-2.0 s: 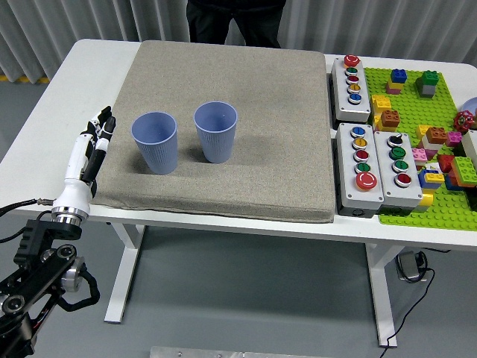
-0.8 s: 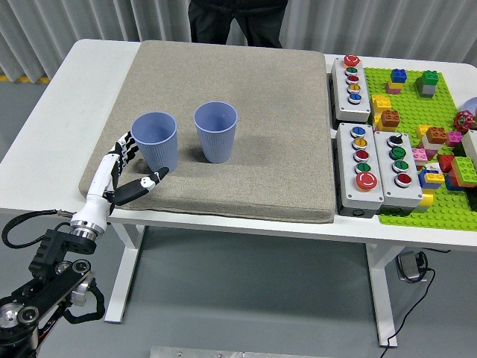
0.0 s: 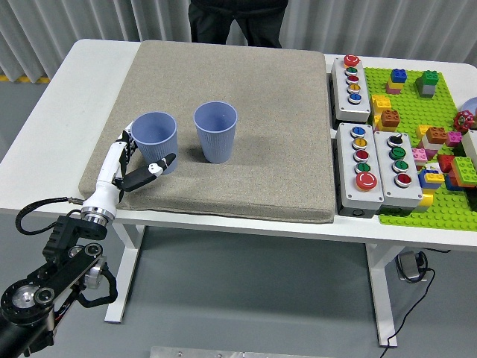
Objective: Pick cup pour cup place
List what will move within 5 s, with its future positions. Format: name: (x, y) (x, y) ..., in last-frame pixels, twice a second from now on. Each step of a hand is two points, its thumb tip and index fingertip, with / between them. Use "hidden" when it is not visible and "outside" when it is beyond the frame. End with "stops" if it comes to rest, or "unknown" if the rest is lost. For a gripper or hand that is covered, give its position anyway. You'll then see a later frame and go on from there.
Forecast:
blue ribbed cup: (157, 142) (157, 142) (157, 142) (157, 143) (157, 144) (158, 145) (157, 135) (164, 105) (172, 90) (183, 84) (189, 88)
white and black robot hand: (174, 156)/(141, 119) (175, 150)/(143, 115) (177, 148)/(145, 113) (180, 147)/(148, 113) (179, 145)/(148, 119) (180, 144)/(148, 118) (180, 137)/(150, 107) (186, 120)/(161, 80) (194, 113)/(177, 67) (201, 112)/(195, 61) (201, 115)/(205, 66)

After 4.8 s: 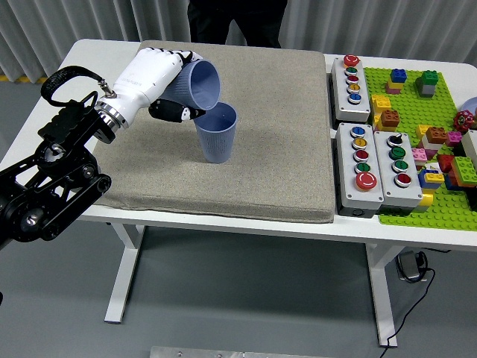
blue ribbed cup: (189, 84) (189, 93) (194, 92) (197, 87) (198, 85) (188, 80) (169, 73) (149, 81) (147, 111) (148, 132) (150, 140)
white and black robot hand: (204, 112)/(204, 61) (198, 119)/(205, 72) (200, 117)/(211, 71) (201, 113)/(215, 67) (201, 110)/(216, 64) (196, 105)/(203, 57) (187, 96)/(177, 47) (173, 89)/(140, 52) (171, 111)/(133, 85) (171, 130)/(135, 107) (173, 138)/(138, 117)

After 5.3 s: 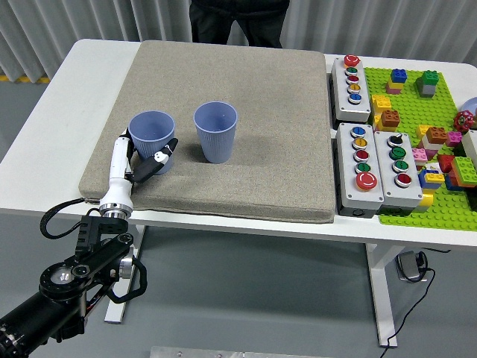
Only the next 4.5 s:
white and black robot hand: (176, 140)/(142, 119) (174, 138)/(140, 110) (172, 143)/(132, 119) (157, 141)/(121, 112) (124, 115)/(100, 98) (92, 122)/(95, 105) (94, 121)/(97, 104) (94, 121)/(99, 104) (98, 123)/(103, 106) (99, 119)/(104, 101)

